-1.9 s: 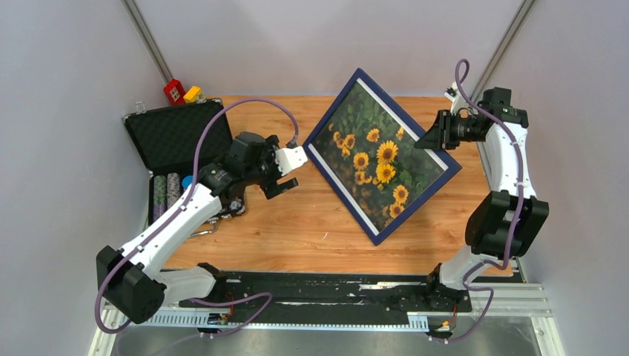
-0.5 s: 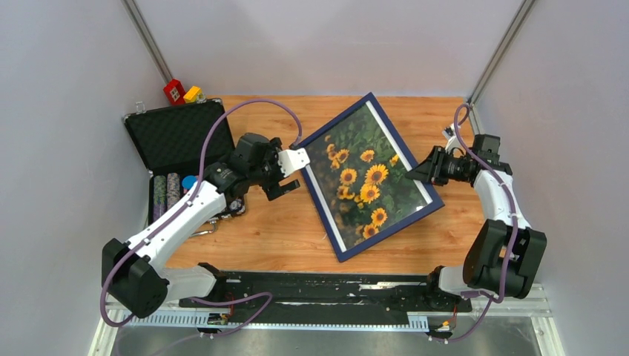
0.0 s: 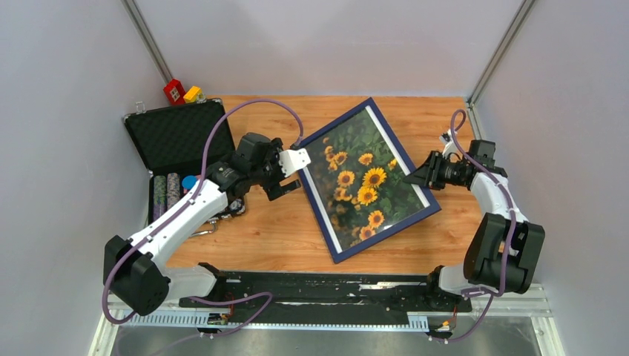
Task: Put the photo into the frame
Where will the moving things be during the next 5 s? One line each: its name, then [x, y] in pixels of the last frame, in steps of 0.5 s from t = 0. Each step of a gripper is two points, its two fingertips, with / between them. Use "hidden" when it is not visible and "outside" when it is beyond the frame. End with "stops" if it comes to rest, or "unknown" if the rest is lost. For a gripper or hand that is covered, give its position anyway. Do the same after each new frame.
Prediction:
blue picture frame with sunflower photo: [358, 177] [354, 180] [353, 186] stops
robot's left gripper: [275, 160]/[287, 187] [276, 161]/[287, 188] [277, 163]/[288, 189] [277, 164]/[288, 190] [280, 173]/[291, 197] [283, 188]/[294, 209] [285, 186]/[297, 206] [285, 186]/[297, 207] [283, 184]/[295, 205] [280, 185]/[293, 206] [285, 183]/[298, 201]
robot's right gripper: [404, 179]/[407, 181] [400, 185]/[402, 187] [397, 194]/[401, 197] [396, 194]/[404, 201] [402, 192]/[414, 199] [406, 191]/[420, 198] [406, 191]/[420, 198] [406, 195]/[421, 198] [408, 203]/[420, 202] [409, 204]/[414, 203] [407, 205]/[412, 204]

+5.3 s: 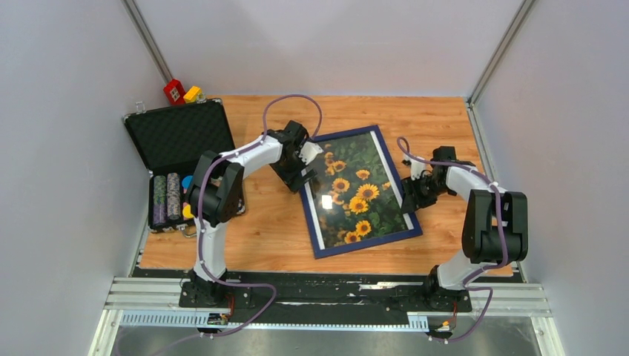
robot's left gripper: [281, 175]/[296, 192] [285, 145]/[301, 161] [288, 140]/[305, 155] [278, 148]/[294, 169] [290, 193]/[296, 220] [294, 194]/[300, 220] [286, 184]/[293, 209] [272, 165]/[281, 187] [268, 159]/[278, 181] [267, 154]/[279, 175] [271, 153]/[286, 174]
robot's right gripper: [401, 212]/[409, 209] [377, 240]/[383, 233] [365, 227]/[373, 217] [384, 163]/[401, 155] [393, 152]/[411, 148] [396, 158]/[411, 154] [410, 178]/[423, 174] [408, 203]/[422, 197] [406, 219]/[418, 210] [402, 225]/[416, 217] [401, 212]/[420, 203]

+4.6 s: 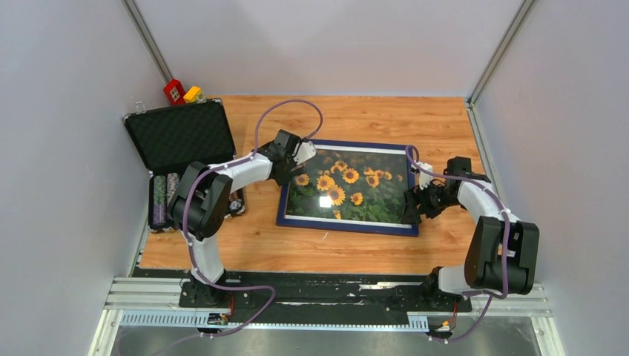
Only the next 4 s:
robot's left gripper: [268, 154]/[281, 176] [267, 151]/[284, 171] [248, 148]/[270, 165] [236, 153]/[261, 171] [236, 159]/[260, 177] [231, 161]/[256, 179] [213, 159]/[242, 173] [213, 169]/[243, 177] [209, 168]/[240, 175]
robot's right gripper: [401, 221]/[417, 213] [401, 210]/[421, 202] [407, 186]/[430, 182] [408, 186]/[419, 186] [409, 182]/[414, 182] [406, 171]/[430, 173] [419, 170]/[450, 167] [413, 183]/[442, 178] [415, 184]/[446, 178]

